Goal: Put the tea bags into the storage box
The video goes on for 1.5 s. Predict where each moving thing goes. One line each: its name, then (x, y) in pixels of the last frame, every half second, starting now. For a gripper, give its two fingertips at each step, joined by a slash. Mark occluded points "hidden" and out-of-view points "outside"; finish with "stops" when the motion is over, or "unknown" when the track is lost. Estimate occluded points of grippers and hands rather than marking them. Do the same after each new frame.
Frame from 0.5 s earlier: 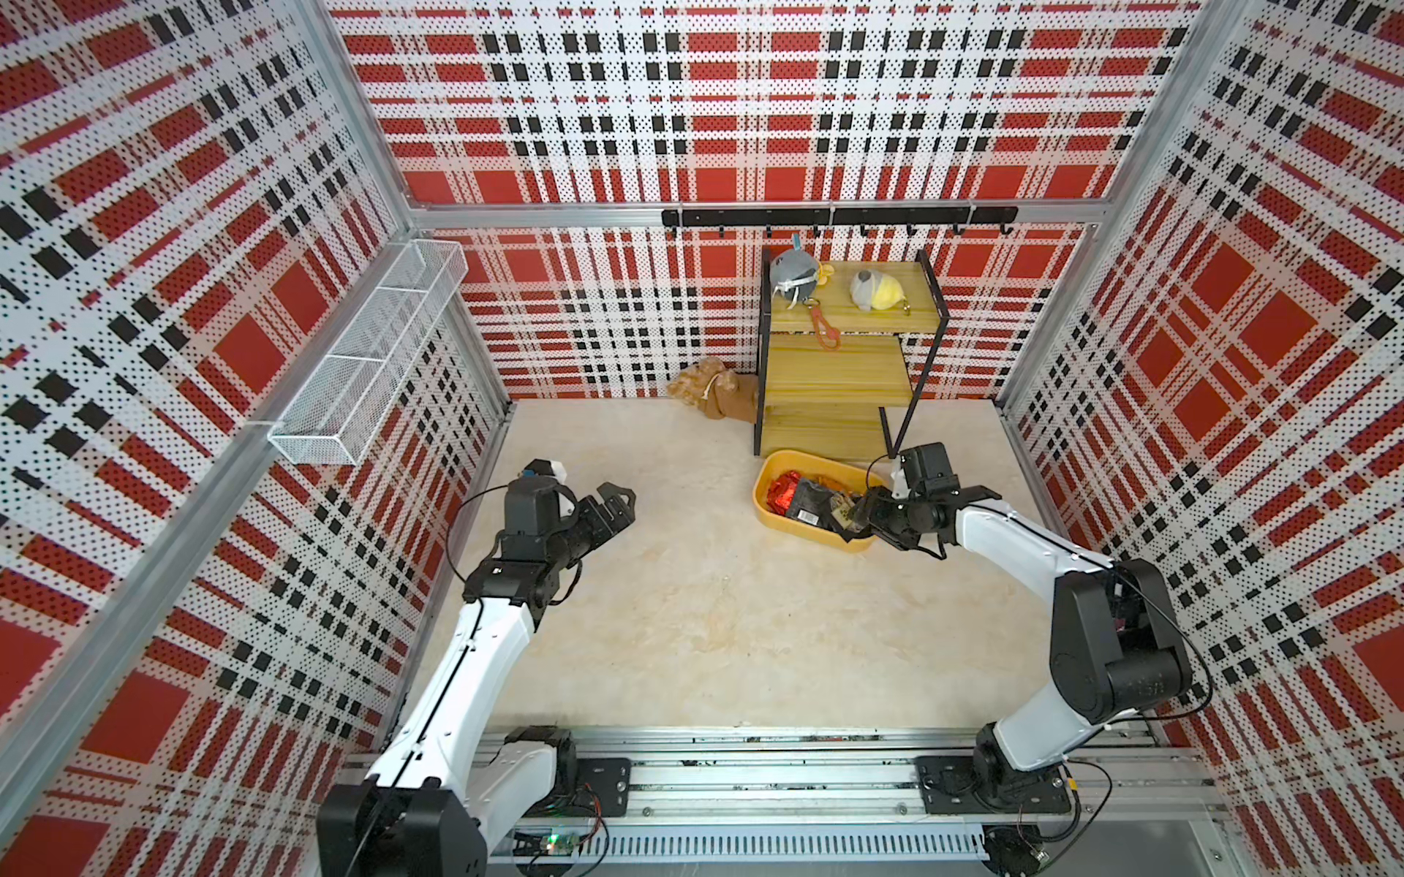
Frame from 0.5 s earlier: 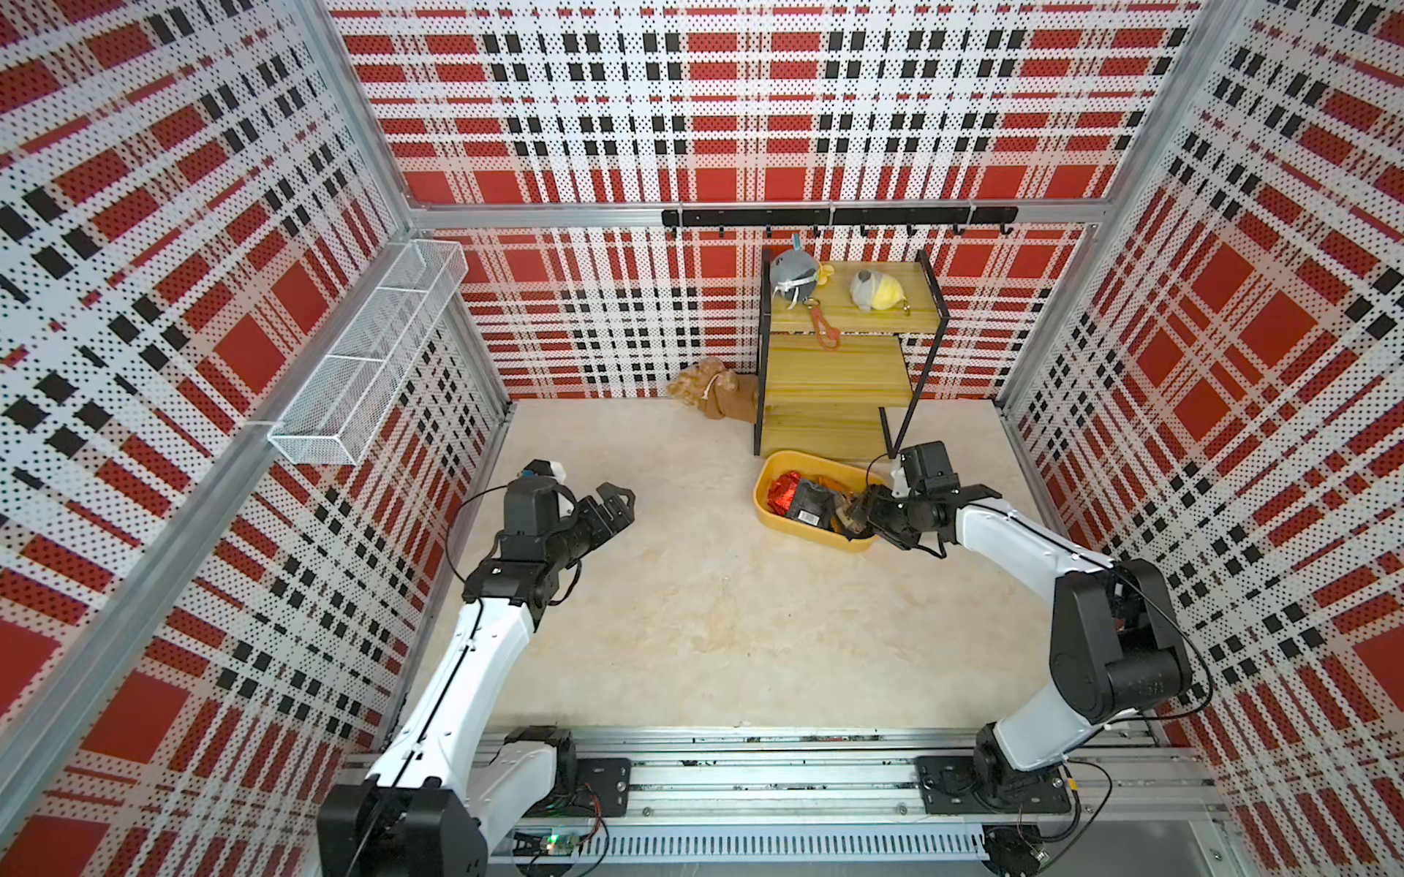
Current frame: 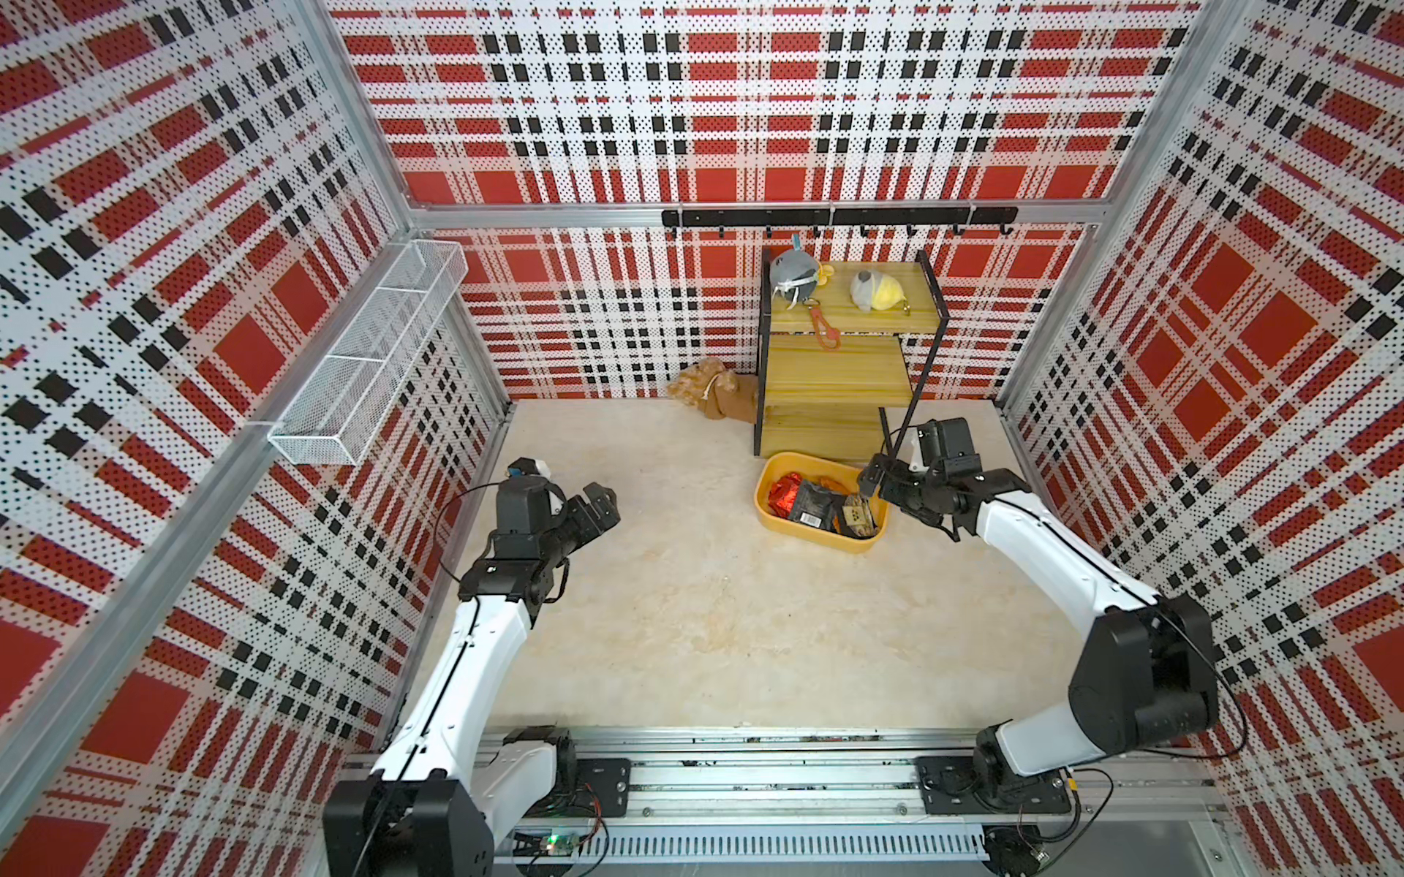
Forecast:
robot's left gripper: (567, 523)/(611, 494) (524, 557)/(579, 537) (538, 529)/(595, 517) (532, 521)/(589, 507)
robot's right gripper: (861, 477)/(907, 500) (921, 479)/(977, 497) (939, 486)/(997, 502) (933, 511)/(991, 522)

